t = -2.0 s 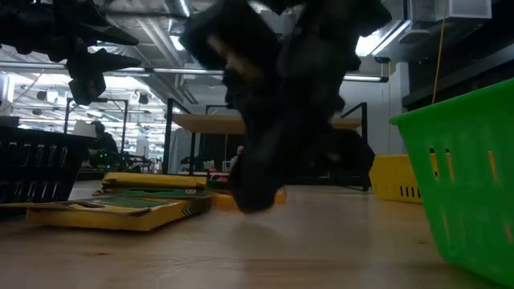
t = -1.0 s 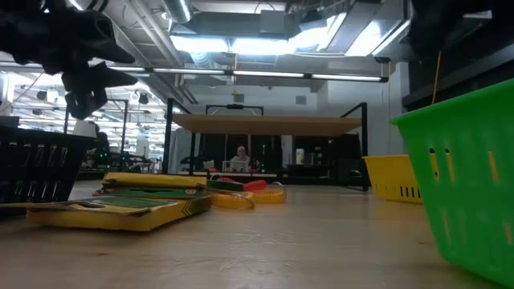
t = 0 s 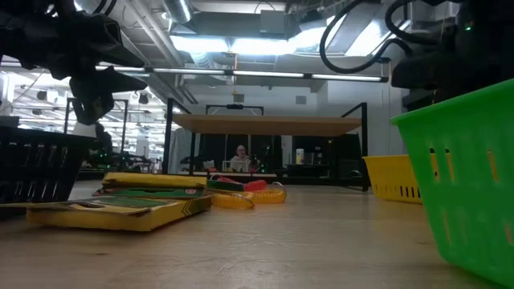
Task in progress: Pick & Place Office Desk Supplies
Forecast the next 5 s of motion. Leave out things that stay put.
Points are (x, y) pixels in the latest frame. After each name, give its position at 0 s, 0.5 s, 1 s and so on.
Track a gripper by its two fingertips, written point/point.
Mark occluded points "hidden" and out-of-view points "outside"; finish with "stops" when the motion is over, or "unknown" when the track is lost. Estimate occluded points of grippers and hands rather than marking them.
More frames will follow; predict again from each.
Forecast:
yellow and green crayon box: (195, 185) (195, 185) (195, 185) (195, 185) (195, 185) (195, 185) (195, 185) (195, 185) (197, 185) (204, 182) (229, 166)
orange coil keychain: (265, 196) (265, 196) (265, 196) (265, 196) (265, 196) (265, 196) (265, 196) (265, 196) (265, 196) (268, 196) (284, 195)
red coil keychain: (251, 187) (251, 187) (251, 187) (251, 187) (251, 187) (251, 187) (251, 187) (251, 187) (252, 187) (254, 187) (263, 188)
robot's left gripper: (148, 86)/(146, 68) (150, 87)/(148, 69) (135, 100)/(131, 89) (140, 129)/(115, 135) (133, 147)/(99, 163) (107, 156)/(71, 171) (129, 168)/(96, 188) (150, 166)/(122, 189) (155, 173)/(127, 195) (176, 171)/(156, 189) (195, 148)/(194, 149)
robot's right gripper: (449, 174)/(459, 175) (452, 162)/(483, 157) (373, 58)/(401, 71) (365, 45)/(392, 60) (365, 45)/(392, 60) (364, 44)/(391, 60) (359, 42)/(386, 58) (357, 41)/(384, 57) (352, 46)/(378, 61) (347, 45)/(373, 60) (347, 45)/(373, 60)

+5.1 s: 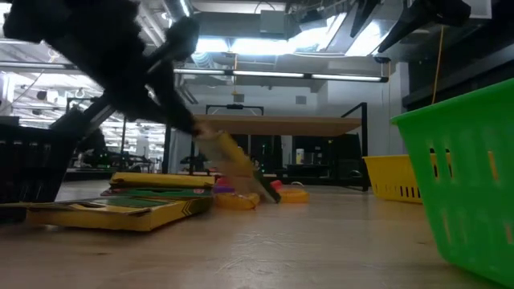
yellow and green crayon box: (234, 163) (225, 144) (214, 41) hidden hidden hidden hidden hidden hidden hidden hidden
black plastic basket: (22, 171) (22, 171) (22, 171) (22, 171) (22, 171) (20, 171) (13, 171) (6, 170) stops
robot's left gripper: (206, 135)/(206, 135) (226, 100)/(226, 100) (201, 16)/(201, 16) outside outside outside outside outside outside (166, 8)/outside (205, 89)/(180, 78)

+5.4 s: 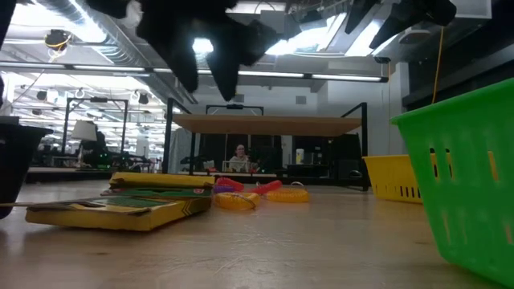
yellow and green crayon box: (160, 186) (160, 186) (160, 186) (160, 186) (156, 186) (149, 187) (142, 187) (140, 146) (149, 73) (152, 50) (149, 39)
yellow and green crayon box: (119, 211) (119, 211) (119, 211) (119, 211) (110, 211) (96, 212) (86, 212) stops
robot's left gripper: (232, 106)/(203, 99) (236, 119)/(210, 106) (175, 40)/(163, 18) (133, 54)/(128, 34) (127, 81)/(121, 61) (121, 82)/(113, 63) (114, 72)/(104, 51) (114, 71)/(104, 51) (135, 44)/(128, 19) (144, 61)/(153, 33) (150, 56)/(159, 27)
robot's right gripper: (342, 41)/(365, 56) (342, 38)/(365, 53) (341, 67)/(368, 91) (230, 116)/(262, 162) (224, 135)/(254, 176) (193, 173)/(223, 212) (137, 190)/(170, 225) (146, 179)/(150, 184) (161, 70)/(163, 72) (158, 51)/(159, 53) (152, 31)/(153, 33)

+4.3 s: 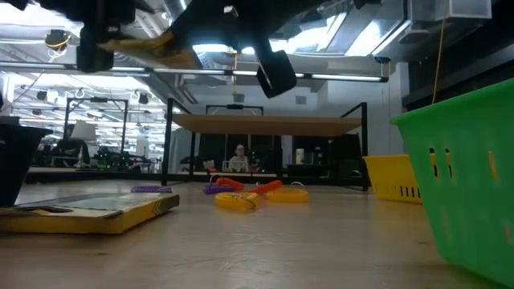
yellow and green crayon box: (153, 53) (150, 45) (146, 31) (143, 20) (134, 12) (116, 8) (75, 22) (33, 35) (4, 54) hidden (4, 116)
robot's left gripper: (150, 45)/(154, 16) (147, 56)/(156, 28) (161, 46)/(169, 16) (171, 29)/(174, 11) (170, 20)/(170, 17) (128, 21)/(129, 18) (51, 16)/(51, 12) outside outside outside outside
robot's right gripper: (159, 55)/(160, 56) (156, 46)/(157, 48) (151, 30)/(152, 32) (152, 30)/(153, 32) (150, 26)/(152, 32) (142, 16)/(157, 53) (138, 8)/(156, 50) (137, 7)/(155, 50) (135, 3)/(154, 48) stops

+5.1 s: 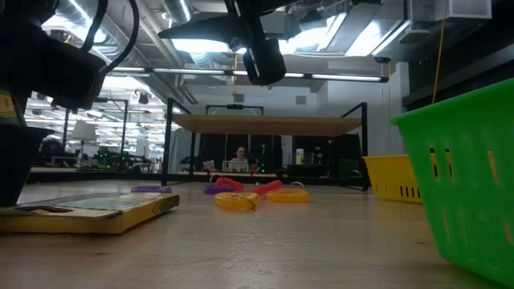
robot's left gripper: outside outside outside outside outside outside outside (156, 71)/(152, 21) (167, 38)/(147, 10) (152, 44)/(123, 15) (134, 120)/(100, 131)
robot's right gripper: (135, 3)/(153, 48) (135, 3)/(154, 49) (135, 3)/(153, 48) (134, 2)/(153, 48) (135, 6)/(152, 51) (134, 4)/(152, 49) outside outside outside outside outside

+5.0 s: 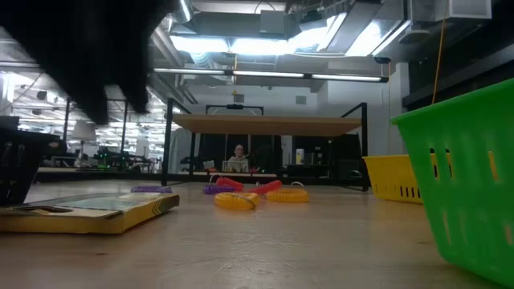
yellow and green crayon box: (84, 213) (84, 213) (84, 213) (84, 213) (84, 213) (89, 211) (103, 207) (131, 166) (117, 45) hidden hidden
robot's left gripper: (134, 120)/(100, 131) (100, 123)/(39, 152) (84, 140)/(7, 181) (62, 201)/outside (77, 235)/outside (119, 235)/(86, 281) (133, 240)/(117, 267) (152, 190)/(152, 190) outside outside outside

